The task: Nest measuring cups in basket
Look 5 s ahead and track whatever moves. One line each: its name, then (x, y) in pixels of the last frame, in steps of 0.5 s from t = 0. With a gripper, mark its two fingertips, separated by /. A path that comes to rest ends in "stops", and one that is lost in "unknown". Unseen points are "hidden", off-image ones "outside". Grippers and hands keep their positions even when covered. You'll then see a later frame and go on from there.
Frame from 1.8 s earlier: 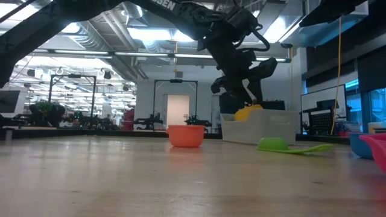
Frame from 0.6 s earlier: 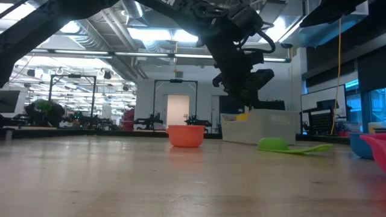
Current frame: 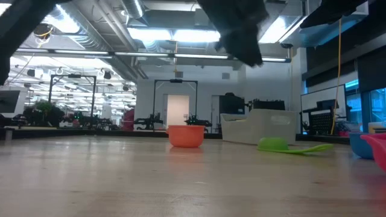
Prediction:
robot's left gripper: (255, 64)/(261, 63) outside outside outside outside outside outside outside outside outside (70, 98)/(70, 98)

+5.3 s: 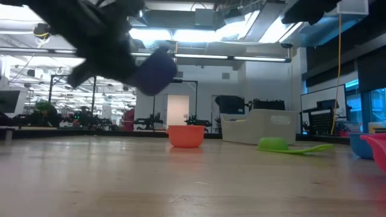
purple measuring cup: (154, 72) (177, 56) (183, 45) (185, 39) (185, 39) (186, 36) (189, 32) (191, 30) stops
robot's left gripper: (145, 85)/(145, 85) (170, 65)/(170, 65) (175, 54)/(175, 54) (178, 49)/(179, 49) (179, 48)/(179, 48) (182, 42)/(182, 42) (182, 40)/(182, 40) (187, 35)/(187, 35) (186, 35)/(186, 35) stops
robot's right gripper: (284, 16)/(281, 22) outside/(242, 8) outside/(211, 4) (191, 16)/(197, 20) (189, 28)/(196, 31) (191, 26)/(197, 30) (194, 23)/(201, 26) (197, 24)/(204, 27) (197, 19)/(204, 23) (198, 24)/(205, 28) (196, 22)/(203, 27)

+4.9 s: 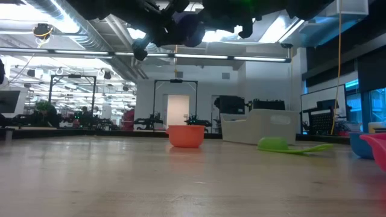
purple measuring cup: (189, 30) (191, 26) (194, 33) (196, 35) (197, 36) (197, 38) (197, 41) (197, 44) (215, 47) (247, 66) (254, 87)
robot's left gripper: (186, 37)/(186, 37) (187, 37)/(187, 37) (187, 44)/(187, 44) (189, 47)/(189, 47) (189, 47)/(189, 47) (190, 48)/(190, 48) (189, 51)/(189, 51) (186, 52)/(189, 50) (189, 52)/(195, 46) stops
robot's right gripper: (197, 24)/(204, 29) (195, 12)/(203, 17) outside (195, 3)/(197, 14) (189, 12)/(191, 22) (185, 16)/(187, 25) (186, 22)/(186, 24) (187, 23)/(187, 23) (206, 27)/(206, 27) (233, 59)/(233, 59) (233, 76)/(233, 76)

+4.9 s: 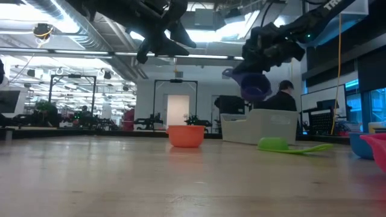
purple measuring cup: (253, 85) (255, 95) (255, 103) (253, 107) (252, 110) hidden hidden hidden hidden hidden hidden
robot's left gripper: (190, 52)/(196, 46) (190, 52)/(196, 46) (190, 53)/(196, 46) (190, 52)/(196, 46) (190, 52)/(196, 46) (190, 52)/(196, 46) (190, 52)/(196, 46) (195, 46)/(201, 40) (214, 39)/(218, 35) (181, 83)/(187, 80) (166, 109)/(173, 106)
robot's right gripper: (234, 73)/(234, 73) (235, 84)/(235, 84) (237, 94)/(237, 95) (237, 95)/(237, 97) (236, 94)/(238, 99) (237, 92)/(238, 99) (237, 81)/(239, 87) (238, 37)/(235, 45) (249, 16)/(245, 27) (271, 49)/(268, 56) (271, 49)/(266, 56)

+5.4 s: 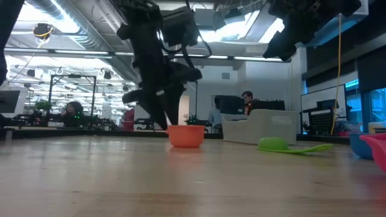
orange measuring cup: (186, 136) (184, 134) (189, 133) (198, 125) (222, 98) (232, 85) (238, 74) (237, 80) (238, 83) (246, 79) (254, 75)
robot's left gripper: (167, 131)/(175, 129) (167, 136)/(174, 134) (175, 132)/(176, 132) (188, 120)/(188, 120) (211, 97)/(211, 97) (225, 76)/(225, 76) (226, 75)/(227, 75) (226, 77)/(226, 77) (227, 76)/(227, 76) (226, 75)/(230, 73) (226, 76)/(231, 72)
robot's right gripper: (269, 51)/(265, 58) (267, 54)/(263, 60) (267, 55)/(263, 60) (262, 61)/(260, 66) (248, 53)/(249, 58) (246, 51)/(248, 56) (236, 63)/(239, 65) (238, 77)/(241, 77) (240, 81)/(241, 81) (243, 85)/(243, 85) (253, 80)/(253, 80)

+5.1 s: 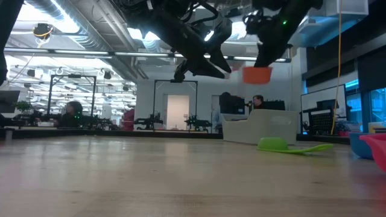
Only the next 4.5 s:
orange measuring cup: (256, 75) (259, 81) (257, 98) (253, 113) (252, 123) stops
robot's right gripper: (254, 75)/(254, 75) (257, 81)/(257, 81) (252, 98)/(252, 98) (251, 113)/(251, 113) (252, 117)/(252, 117) (256, 109)/(255, 110) (270, 59)/(271, 67) (316, 33)/(320, 53) outside/(384, 56) outside

